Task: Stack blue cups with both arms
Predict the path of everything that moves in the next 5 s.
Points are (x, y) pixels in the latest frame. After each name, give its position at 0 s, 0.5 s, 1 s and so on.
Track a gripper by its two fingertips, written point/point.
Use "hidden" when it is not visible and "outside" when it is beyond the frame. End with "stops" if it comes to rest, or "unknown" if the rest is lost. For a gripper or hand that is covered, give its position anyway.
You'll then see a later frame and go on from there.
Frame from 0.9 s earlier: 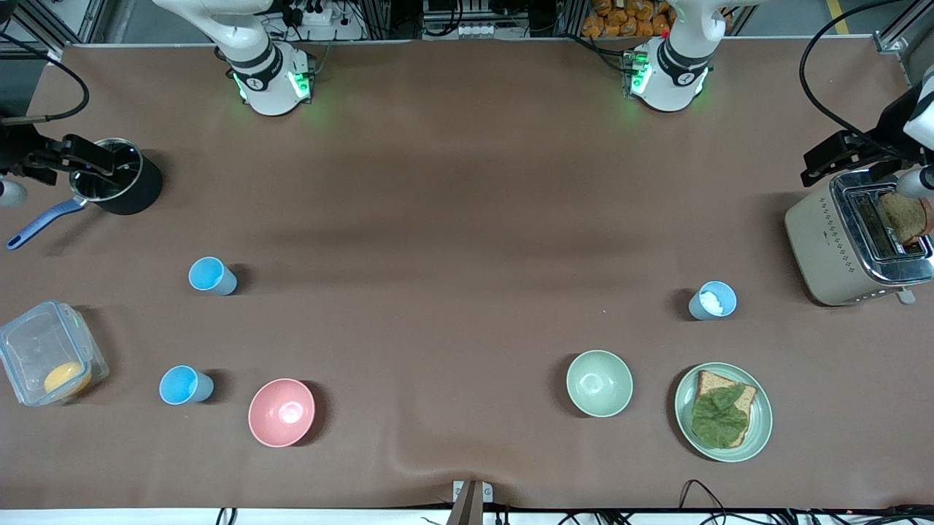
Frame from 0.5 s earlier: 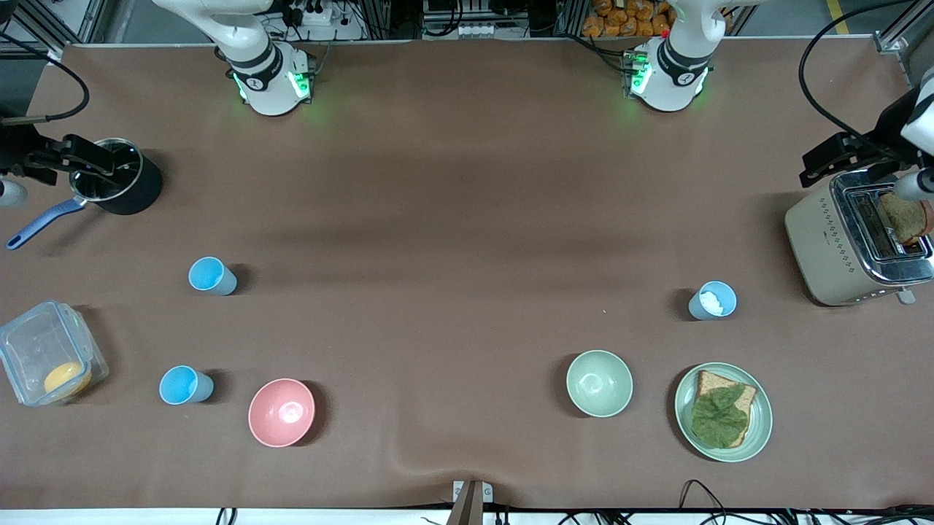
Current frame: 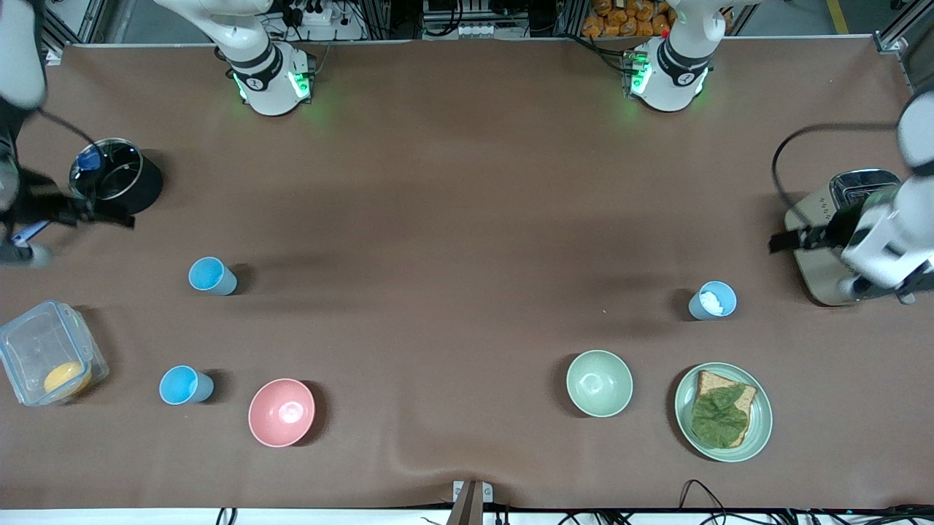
blue cup: (213, 276) (213, 276) (213, 276) (213, 276) (208, 275) (203, 274) (189, 266) (216, 264) (262, 263) (305, 255) (350, 249)
pale blue cup: (712, 300) (712, 300) (712, 300) (711, 300) (664, 293) (617, 286) (538, 269) (479, 248) (459, 242) stops
robot's left gripper: (772, 251)/(822, 245) (739, 288)/(781, 282) (719, 295)/(756, 290) (717, 300)/(735, 297) (714, 305)/(715, 304) (654, 295)/(656, 295) (547, 264)/(548, 264) (488, 243)/(489, 243) (471, 239)/(472, 238) (468, 240)/(475, 239) (465, 244)/(500, 233)
robot's right gripper: (80, 222)/(132, 224) (119, 275)/(162, 278) (157, 277)/(196, 280) (175, 270)/(212, 272) (189, 272)/(216, 274) (201, 275)/(202, 275) (176, 265)/(177, 265) (198, 266)/(200, 266) (248, 261)/(249, 262) (303, 249)/(305, 250) (326, 245)/(327, 246)

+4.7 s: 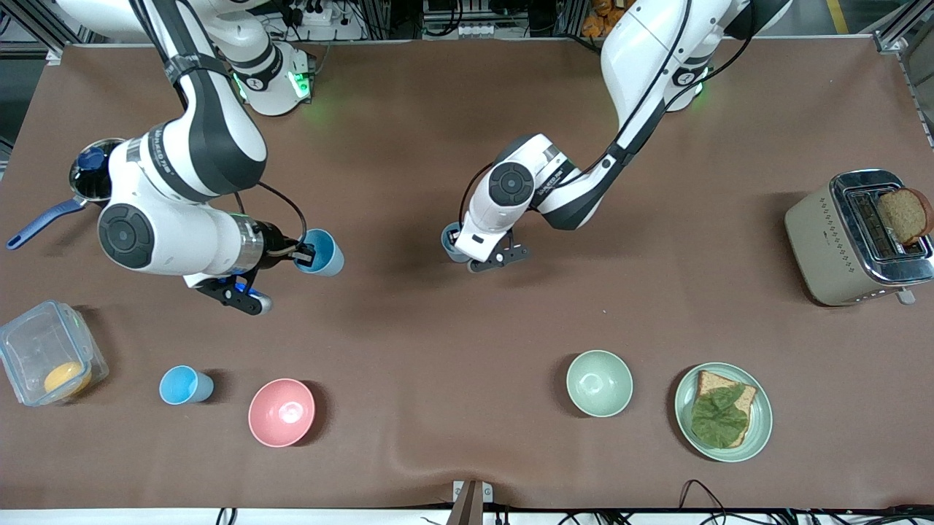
blue cup: (320, 252) (367, 247) (414, 241) (454, 236) stops
robot's left gripper: (463, 243)/(479, 238) (495, 248)/(535, 231) (632, 255)/(677, 236) (734, 235)/(785, 219) (789, 212)/(845, 201) (782, 212)/(838, 201) (782, 212)/(839, 201) (781, 212)/(838, 201) (778, 210)/(835, 200) (774, 199)/(831, 190) (779, 195)/(839, 188)
robot's right gripper: (308, 248)/(310, 248) (351, 241)/(353, 242) (427, 231)/(429, 231) (441, 227)/(442, 228) (448, 224)/(449, 225) (443, 220)/(458, 232) (356, 240)/(393, 260) (233, 246)/(278, 256) (130, 222)/(182, 221) (72, 192)/(132, 194) (52, 181)/(113, 183)

